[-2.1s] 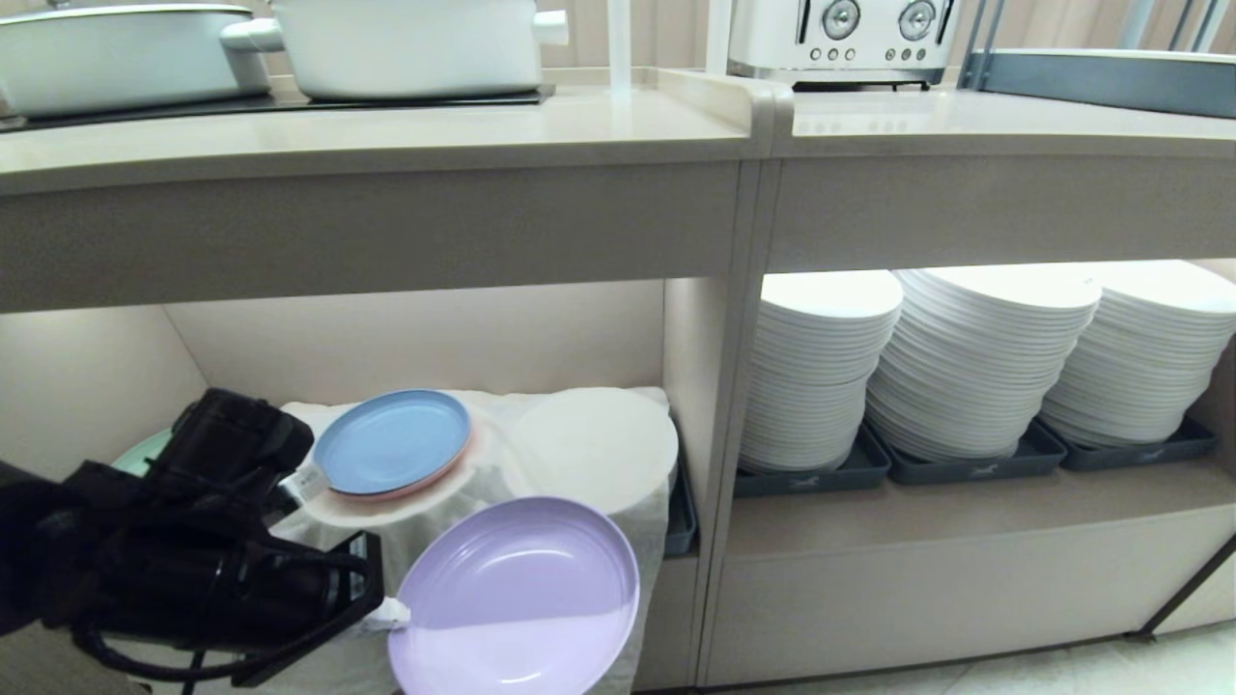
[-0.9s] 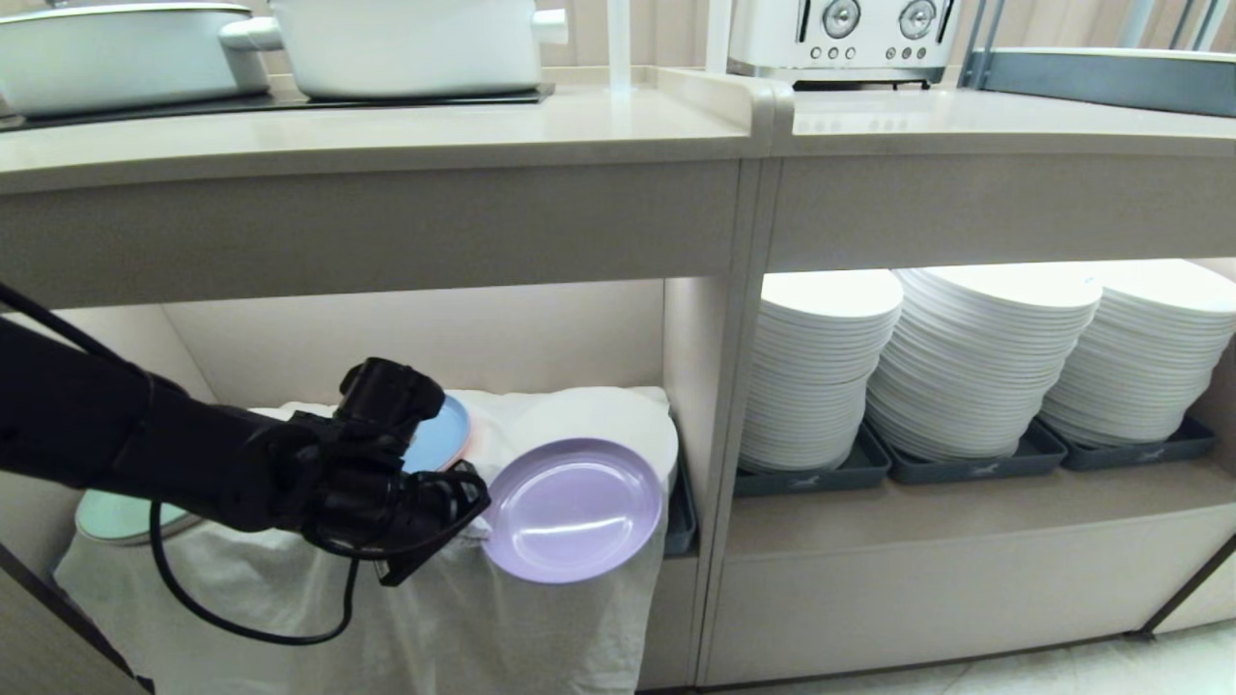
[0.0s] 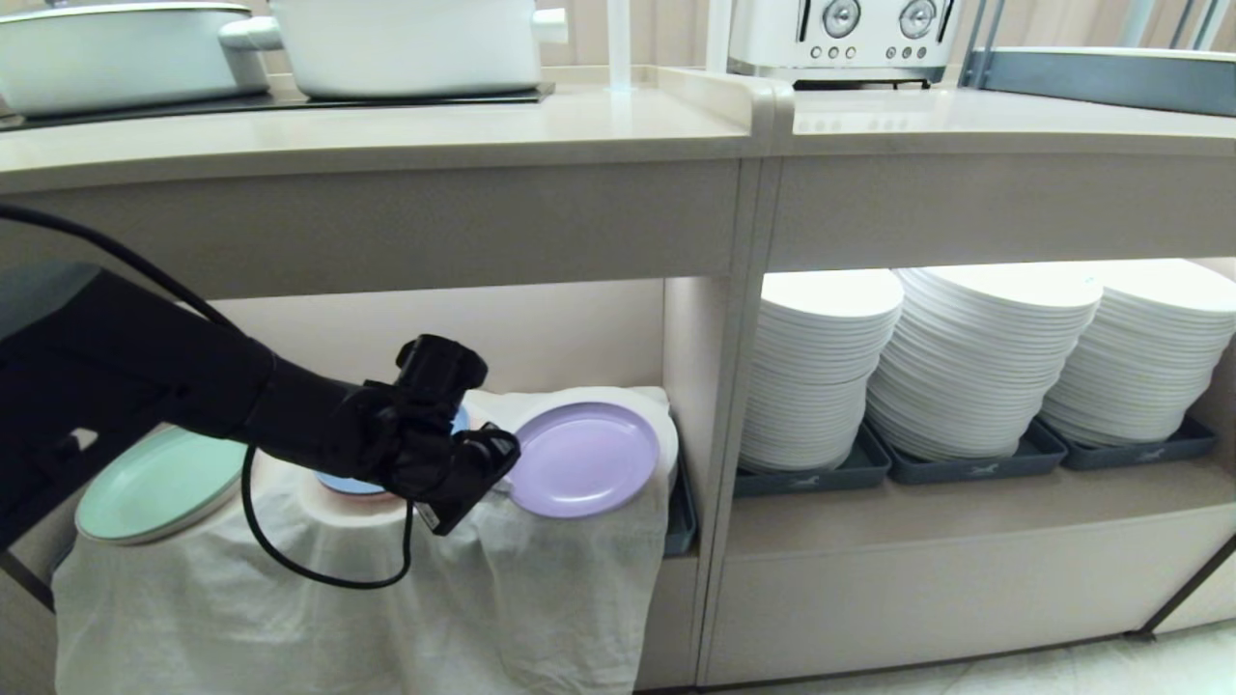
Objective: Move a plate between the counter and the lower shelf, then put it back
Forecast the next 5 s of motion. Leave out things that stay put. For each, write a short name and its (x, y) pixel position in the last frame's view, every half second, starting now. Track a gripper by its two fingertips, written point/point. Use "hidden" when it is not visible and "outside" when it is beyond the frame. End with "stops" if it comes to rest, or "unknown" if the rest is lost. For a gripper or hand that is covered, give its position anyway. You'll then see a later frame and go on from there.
robot's left gripper: (507, 493)/(510, 489) (518, 482)/(521, 478) (525, 471)/(528, 468) (526, 470)/(529, 467) (527, 472)/(529, 469) (527, 472)/(530, 469) (529, 470)/(532, 467) (529, 470)/(532, 467) (530, 473)/(533, 470) (520, 485)/(543, 461) (508, 495)/(552, 448)

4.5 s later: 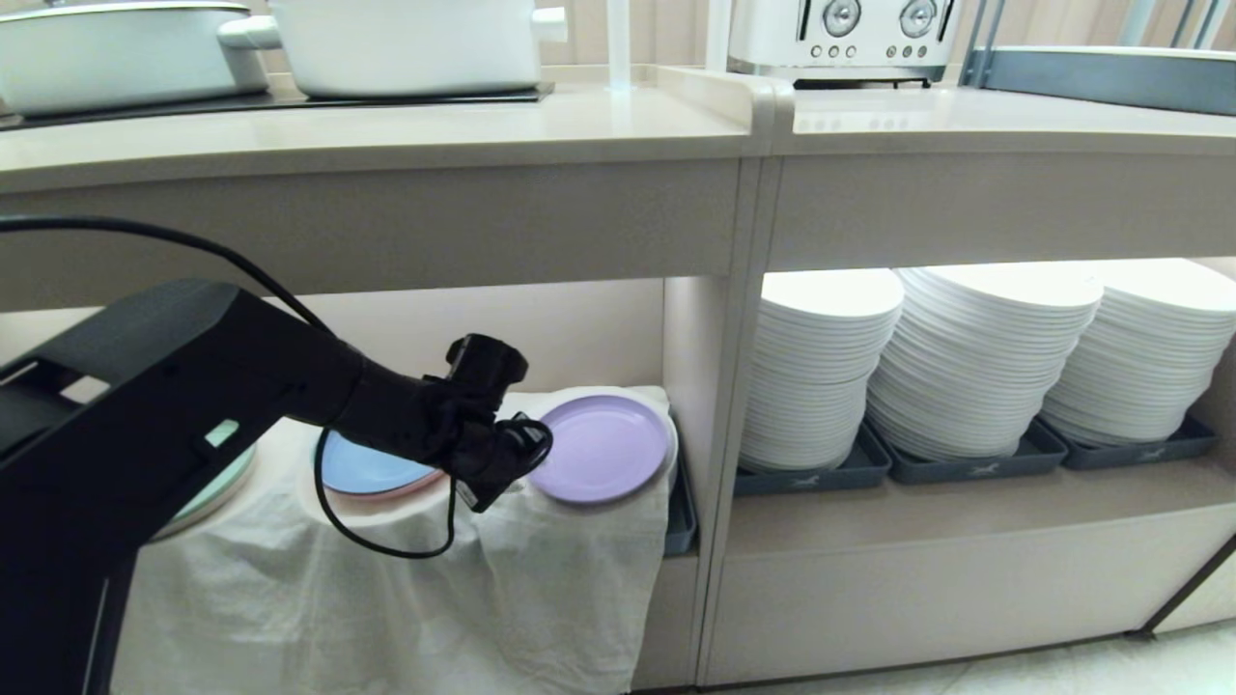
robot's left gripper: (522, 484)/(542, 462) (509, 495)/(551, 449) (502, 498)/(554, 443) (487, 514)/(544, 455) (471, 527)/(534, 464) (450, 554)/(520, 486) (452, 573)/(485, 544) (441, 589)/(444, 587) (384, 631)/(387, 629) (341, 643)/(344, 640) (306, 649)/(310, 647)

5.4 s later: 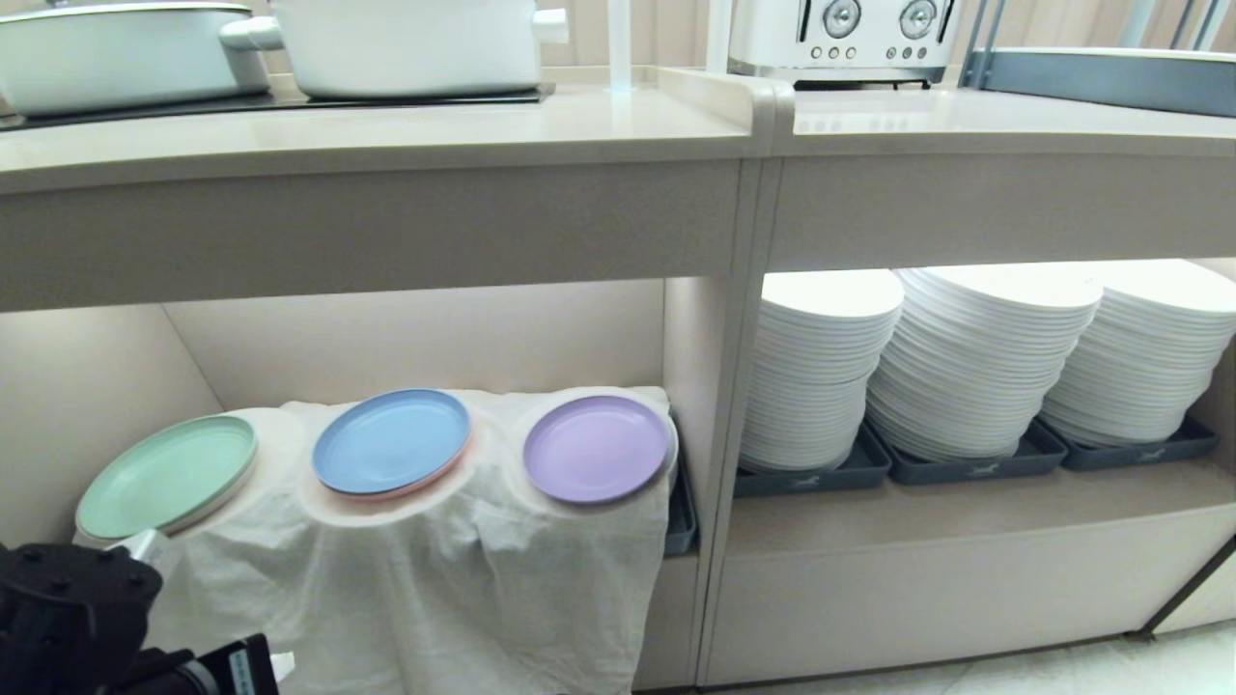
robot's left gripper: (282, 665)/(286, 663) (244, 667)/(248, 665) outside outside outside outside outside outside outside stops

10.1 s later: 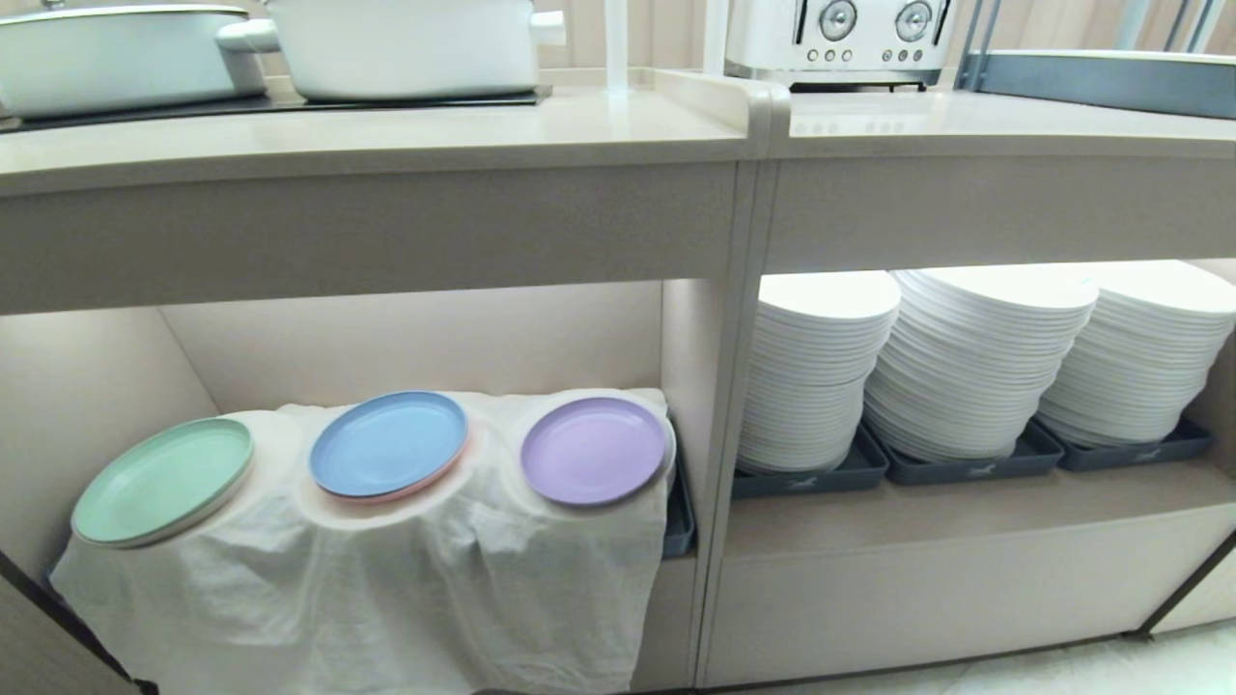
purple plate: (593, 452) (535, 452) (524, 457) stops
robot's left gripper: outside outside outside outside outside outside (75, 668)/(79, 669) (199, 628)/(202, 630) (297, 610)/(300, 611) (394, 542)/(397, 542) (418, 542)/(421, 541)

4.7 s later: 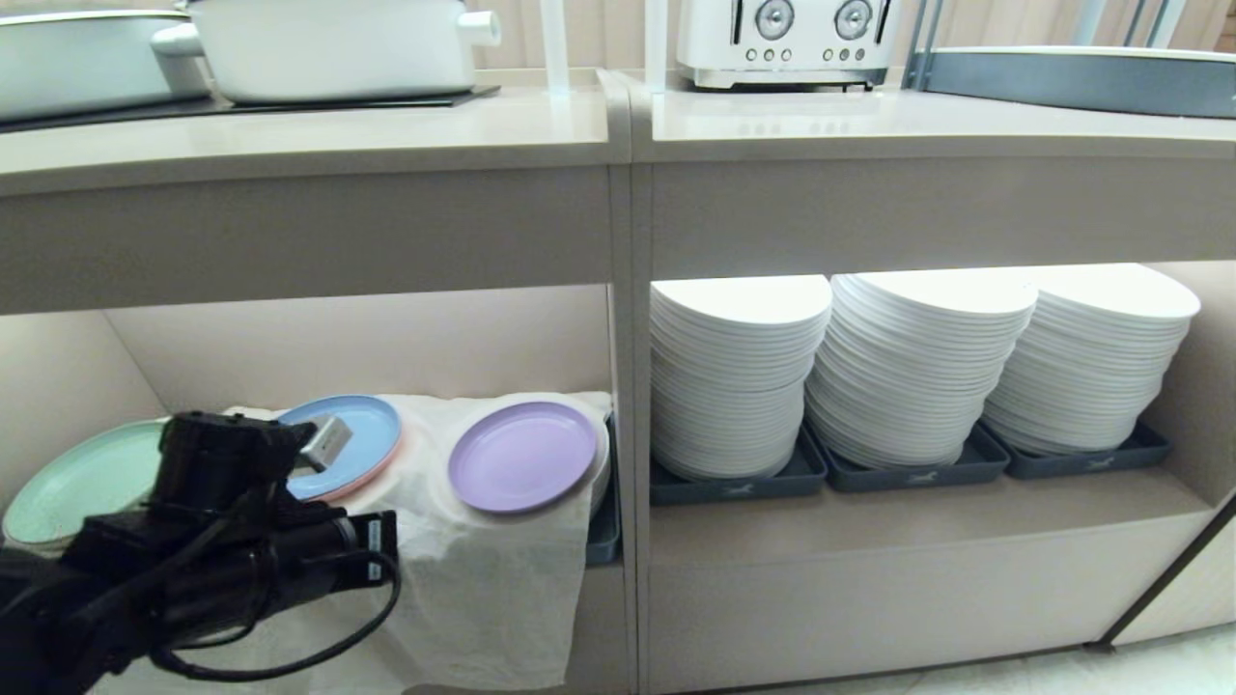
robot's left gripper: (408, 534)/(411, 533) (417, 533)/(420, 533) (440, 508)/(442, 507) (446, 508)/(448, 507) (448, 505)/(460, 500) (436, 504)/(491, 482) (435, 509)/(503, 474) (445, 503)/(514, 465) (457, 500)/(524, 459) stops

